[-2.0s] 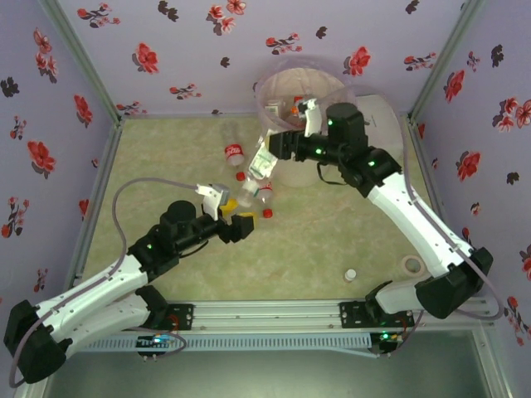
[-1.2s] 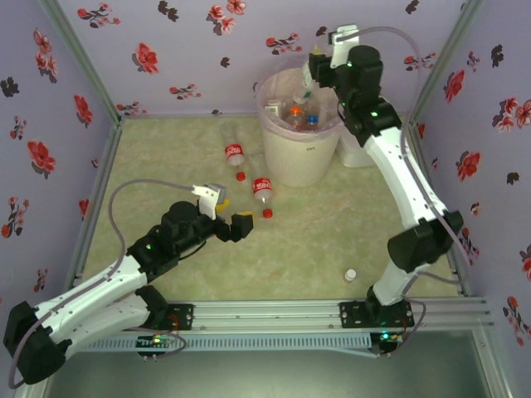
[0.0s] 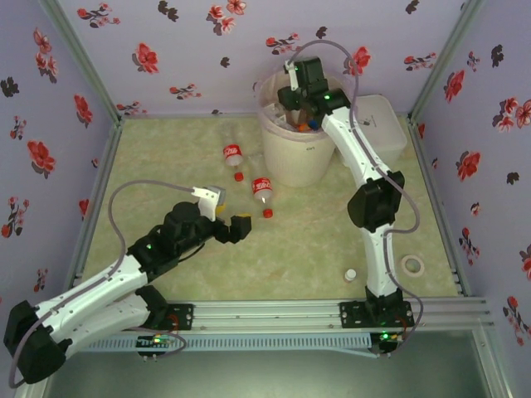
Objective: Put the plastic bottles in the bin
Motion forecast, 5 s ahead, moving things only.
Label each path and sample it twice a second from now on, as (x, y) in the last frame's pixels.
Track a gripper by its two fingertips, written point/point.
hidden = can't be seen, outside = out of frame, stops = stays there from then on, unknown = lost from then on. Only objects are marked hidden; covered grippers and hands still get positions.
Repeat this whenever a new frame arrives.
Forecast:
clear bottle with white label: (280, 110) (280, 110) (287, 106) stops
clear cola bottle with red label: (233, 149) (233, 149) (233, 149) (233, 149) (233, 149) (231, 146) (226, 140) (219, 137) (224, 147) (244, 165) (260, 177)
robot's left gripper: (226, 205)/(251, 215) (227, 206)/(252, 216) (221, 203)/(248, 210) (208, 195)/(234, 189) (211, 172)/(235, 163) (218, 167)/(236, 160) (218, 169)/(227, 165) (212, 162)/(219, 159) (210, 178)/(216, 177) (226, 202)/(232, 205) (235, 207)/(240, 212)
robot's right gripper: (285, 96)/(301, 91) (286, 99)/(302, 95) (295, 81)/(324, 79) (316, 93)/(347, 91) (335, 163)/(366, 164) (340, 203)/(370, 207) (340, 201)/(369, 205) (332, 193)/(359, 196) (321, 176)/(338, 178) (287, 170)/(307, 170) (272, 147)/(292, 147)

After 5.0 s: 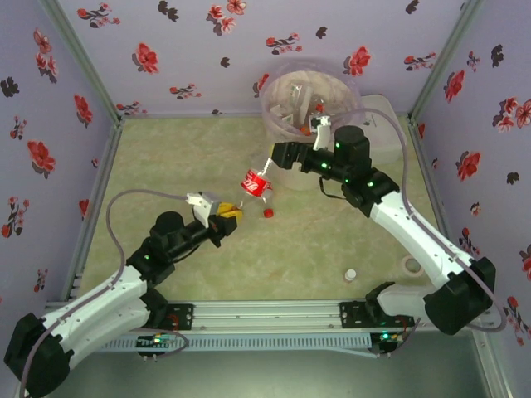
clear cola bottle with red label: (260, 177) (261, 181) (283, 155) (330, 101) (326, 81) (314, 76) (308, 89) (302, 107) stops
robot's left gripper: (235, 207)/(240, 212) (236, 211)/(241, 216) (224, 200)/(246, 218) (221, 200)/(244, 216) (218, 201)/(242, 215) (214, 203)/(239, 215) (210, 201)/(236, 213) (211, 202)/(237, 214) (211, 202)/(238, 211) (218, 207)/(243, 210) (231, 209)/(257, 210)
robot's right gripper: (272, 148)/(292, 148) (274, 144)/(286, 144) (298, 118)/(313, 116) (346, 74)/(369, 69) (334, 50)/(357, 45) (314, 43)/(335, 37) (308, 47)/(327, 42) (292, 84)/(309, 77) (295, 85)/(312, 81) (292, 87)/(318, 82) (313, 67)/(331, 68)

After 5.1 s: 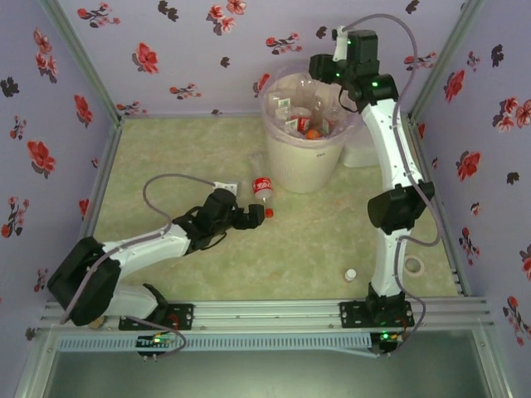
clear cola bottle with red label: (261, 184) (261, 183) (261, 180) (259, 176) (255, 175) (241, 174) (231, 171) (221, 169) (238, 183) (257, 197) (260, 194)
robot's left gripper: (235, 209)/(261, 209) (242, 208)/(269, 207) (245, 208)/(271, 207) (243, 204)/(269, 200) (243, 199)/(262, 195) (239, 199)/(246, 197) (226, 193)/(233, 193) (214, 195)/(221, 199) (233, 218)/(238, 225) (239, 220)/(244, 227) (242, 218)/(247, 224)
robot's right gripper: (313, 63)/(328, 64) (308, 80)/(314, 80) (300, 84)/(322, 82) (317, 105)/(346, 103) (326, 173)/(355, 168) (321, 197)/(346, 196) (312, 191)/(331, 193) (292, 178)/(306, 178) (274, 164)/(285, 160) (274, 166)/(289, 163) (280, 157)/(288, 157)

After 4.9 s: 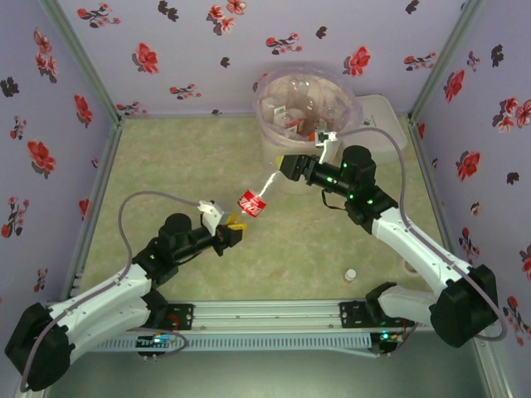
clear cola bottle with red label: (259, 195) (263, 192) (273, 215) (293, 242) (305, 255) (305, 255) (288, 228) (273, 203) (276, 204) (284, 187) (299, 147)
robot's left gripper: (241, 219)/(247, 225) (245, 216)/(250, 222) (238, 203)/(256, 227) (244, 209)/(263, 232) (288, 242)/(300, 270) (287, 254)/(295, 274) (264, 224)/(275, 237) (259, 213)/(271, 224) (262, 213)/(274, 224) (258, 206)/(281, 226) (253, 204)/(276, 224)
robot's right gripper: (277, 159)/(288, 159) (287, 153)/(290, 153) (293, 158)/(295, 158) (311, 164)/(322, 163) (329, 188)/(352, 191) (332, 190)/(356, 193) (325, 183)/(349, 188) (298, 179)/(314, 181) (290, 177)/(301, 178) (299, 158)/(311, 157) (346, 49)/(368, 44)

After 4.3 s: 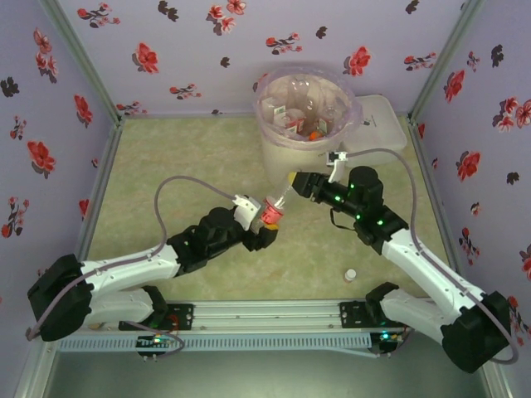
clear bottle with white label: (280, 114) (280, 114) (280, 114) (279, 114) (279, 114) (275, 116) (258, 134) (237, 161) stops
clear cola bottle with red label: (297, 108) (297, 108) (297, 108) (297, 108) (294, 108) (288, 110) (267, 124) (244, 147) stops
clear cola bottle with red label: (278, 203) (293, 163) (308, 123) (319, 92) (315, 97) (309, 102) (289, 113) (265, 130) stops
white bin with plastic liner: (304, 130) (304, 130) (304, 130) (304, 130) (303, 130) (300, 132) (284, 144) (265, 164) stops
robot's left gripper: (261, 210)/(277, 225) (256, 204)/(279, 224) (240, 209)/(264, 227) (232, 213)/(257, 230) (231, 214)/(256, 230) (230, 213)/(255, 230) (215, 210)/(243, 222) (200, 204)/(229, 211) (195, 193)/(225, 199) (162, 186)/(195, 187) (143, 205)/(174, 199)
robot's right gripper: (292, 175)/(300, 175) (337, 88)/(354, 82) (333, 38)/(353, 34) (312, 65)/(328, 61) (309, 77)/(324, 74) (307, 78)/(322, 77) (282, 89)/(296, 88) (259, 111)/(281, 108) (294, 100)/(321, 97) (333, 141)/(364, 142) (352, 186)/(382, 191)

